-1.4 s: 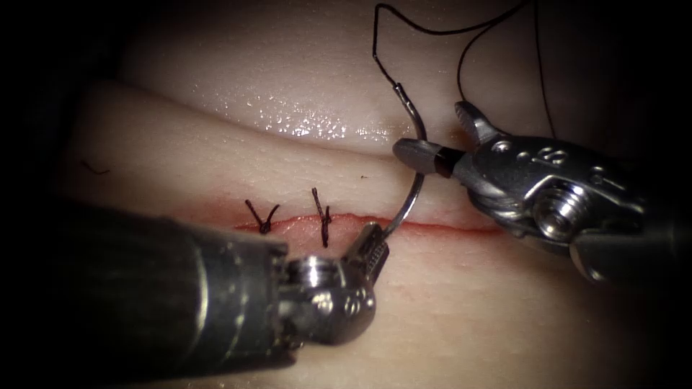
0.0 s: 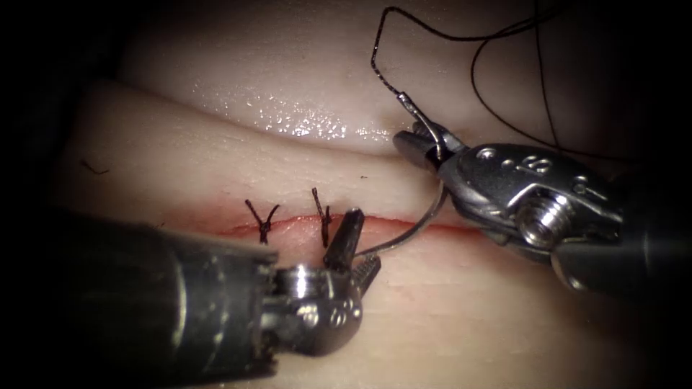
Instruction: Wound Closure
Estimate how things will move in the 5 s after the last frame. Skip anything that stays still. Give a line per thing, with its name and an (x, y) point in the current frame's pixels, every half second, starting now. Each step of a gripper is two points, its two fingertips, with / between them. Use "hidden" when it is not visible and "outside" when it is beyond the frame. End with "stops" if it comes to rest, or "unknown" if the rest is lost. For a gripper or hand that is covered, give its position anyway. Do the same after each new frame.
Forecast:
curved suture needle: (430, 189) (443, 197) (455, 205) (467, 213) (459, 225) (451, 234) (439, 234) (427, 234) (428, 225) (450, 204) (454, 149)
black suture thread: (489, 61) (504, 58) (520, 55) (535, 52) (534, 69) (533, 84) (535, 92) (536, 101) (536, 101) (532, 89) (519, 54)
left gripper: (356, 212)/(375, 259) (382, 206)/(400, 270) (408, 201)/(425, 280) (434, 196)/(450, 291) (448, 229)/(456, 280) (458, 255)/(459, 270) (449, 252)/(450, 267) (440, 249)/(441, 263) (424, 231)/(428, 274) (399, 191)/(408, 310) (413, 239)/(416, 276)
right gripper: (396, 139)/(416, 125) (404, 151)/(417, 132) (412, 162)/(418, 138) (419, 173)/(419, 145) (411, 183)/(412, 155) (404, 192)/(407, 161) (405, 195)/(417, 153) (405, 199)/(426, 144) (414, 192)/(435, 139) (435, 170)/(445, 139) (441, 115)/(448, 91)

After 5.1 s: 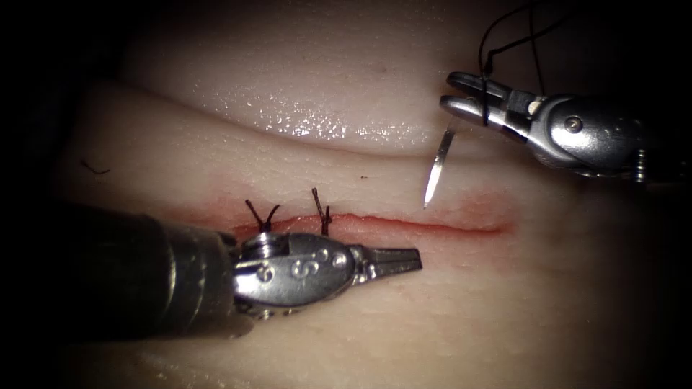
curved suture needle: (454, 136) (432, 150) (409, 164) (394, 174) (391, 178) (388, 179) (384, 186) (373, 224) (364, 246) (360, 246) (371, 240)
black suture thread: (516, 45) (500, 63) (485, 81) (475, 93) (472, 96) (470, 98) (467, 103) (468, 124) (472, 136) (476, 136) (480, 130)
left gripper: (418, 253)/(419, 266) (403, 256)/(404, 269) (388, 259)/(389, 272) (378, 262)/(379, 274) (376, 264)/(378, 276) (375, 264)/(377, 277) (373, 264)/(375, 277) (365, 264)/(367, 277) (362, 266)/(363, 278) (363, 269)/(364, 280) (372, 267)/(374, 278)
right gripper: (441, 103)/(449, 79) (416, 119)/(423, 96) (390, 135)/(397, 113) (374, 145)/(380, 124) (372, 146)/(377, 126) (369, 147)/(374, 126) (364, 153)/(369, 132) (356, 188)/(360, 170) (347, 215)/(352, 197) (339, 225)/(345, 206) (350, 221)/(356, 203)

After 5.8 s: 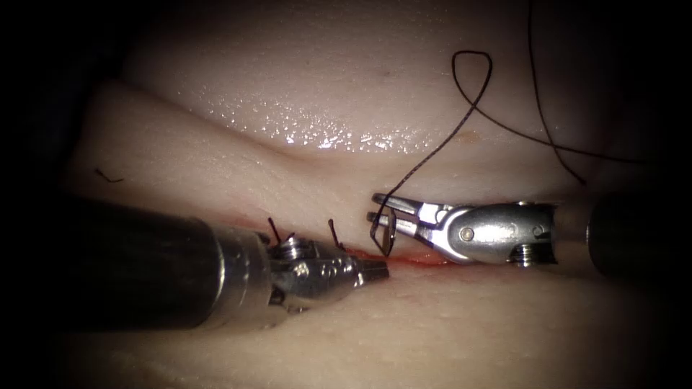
curved suture needle: (389, 230) (388, 200) (387, 189) (386, 183) (388, 170) (388, 168) (382, 181) (378, 200) (381, 239) (386, 268) (383, 217)
black suture thread: (487, 121) (494, 99) (487, 85) (476, 71) (470, 59) (465, 54) (460, 59) (457, 66) (463, 85) (476, 103) (477, 66)
left gripper: (387, 265)/(388, 276) (379, 281)/(381, 293) (376, 286)/(378, 298) (374, 287)/(376, 299) (374, 285)/(376, 297) (375, 286)/(376, 297) (376, 289)/(377, 300) (376, 293)/(378, 303) (371, 296)/(372, 304) (367, 292)/(369, 304) (384, 281)/(388, 305)
right gripper: (368, 215)/(373, 197) (370, 179)/(376, 162) (368, 169)/(372, 156) (364, 166)/(368, 156) (368, 157)/(371, 150) (365, 160)/(369, 155) (358, 175)/(361, 169) (351, 195)/(354, 188) (352, 230)/(356, 221) (366, 225)/(373, 210) (391, 166)/(398, 152)

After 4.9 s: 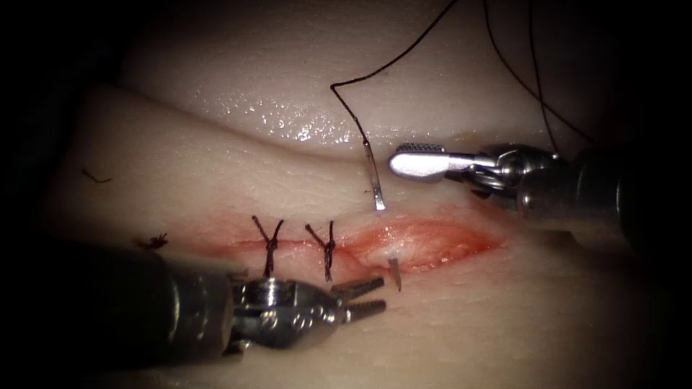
curved suture needle: (383, 216) (385, 221) (388, 225) (391, 247) (396, 283) (395, 265) (396, 210) (407, 227) (401, 237) (413, 237) (417, 239)
black suture thread: (476, 65) (483, 72) (491, 80) (496, 91) (498, 106) (481, 109) (468, 123) (471, 125) (468, 128) (474, 125) (476, 125)
left gripper: (382, 282)/(385, 307) (395, 275)/(398, 298) (408, 267)/(412, 289) (420, 283)/(422, 303) (421, 326)/(421, 348) (425, 317)/(425, 346) (436, 267)/(438, 293) (449, 285)/(449, 309) (448, 296)/(448, 321) (456, 300)/(456, 325) (447, 295)/(450, 343)
right gripper: (389, 164)/(397, 150) (398, 173)/(404, 159) (407, 183)/(411, 167) (418, 191)/(420, 175) (433, 210)/(433, 191) (450, 229)/(450, 217) (461, 212)/(450, 191) (428, 212)/(419, 193) (394, 217)/(390, 197) (378, 229)/(374, 212) (372, 220)/(374, 209)

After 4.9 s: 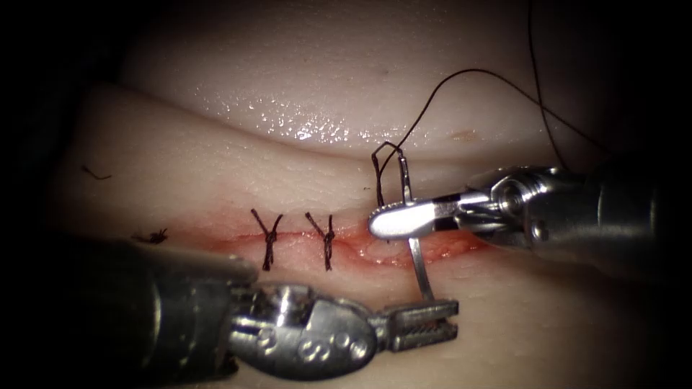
curved suture needle: (415, 241) (424, 231) (420, 228) (423, 228) (421, 228) (413, 230) (406, 222) (404, 213) (401, 208) (386, 214) (377, 219)
left gripper: (457, 307)/(457, 332) (407, 247)/(418, 386) (392, 276)/(395, 317) (391, 254)/(390, 267) (389, 253)/(387, 265) (383, 252)/(380, 263) (375, 255)/(370, 263) (372, 258)/(368, 266) (370, 254)/(366, 263) (374, 252)/(368, 264) (372, 244)/(364, 259)
right gripper: (370, 225)/(372, 214) (382, 202)/(382, 189) (382, 185)/(383, 168) (390, 180)/(390, 161) (390, 180)/(390, 160) (381, 183)/(383, 161) (377, 172)/(381, 150) (380, 161)/(385, 139) (380, 153)/(386, 132) (364, 166)/(371, 145) (356, 176)/(363, 156)

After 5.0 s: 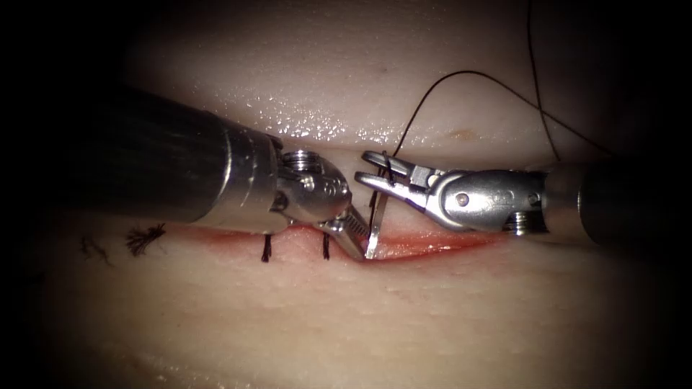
curved suture needle: (377, 219) (379, 221) (379, 218) (378, 213) (382, 210) (385, 208) (385, 207) (386, 209) (383, 217) (383, 225) (386, 231)
left gripper: (372, 244)/(364, 259) (382, 287)/(378, 302) (384, 299)/(383, 314) (376, 289)/(376, 304) (376, 299)/(376, 313) (383, 299)/(383, 313) (384, 299)/(385, 313) (382, 300)/(383, 314) (380, 302)/(380, 317) (371, 308)/(371, 323) (369, 314)/(369, 328)
right gripper: (356, 176)/(363, 156) (356, 180)/(363, 159) (354, 180)/(360, 158) (353, 175)/(358, 153) (358, 170)/(363, 149) (360, 165)/(365, 144) (360, 160)/(363, 140) (358, 157)/(362, 138) (353, 164)/(357, 145) (352, 177)/(355, 159) (356, 188)/(358, 172)

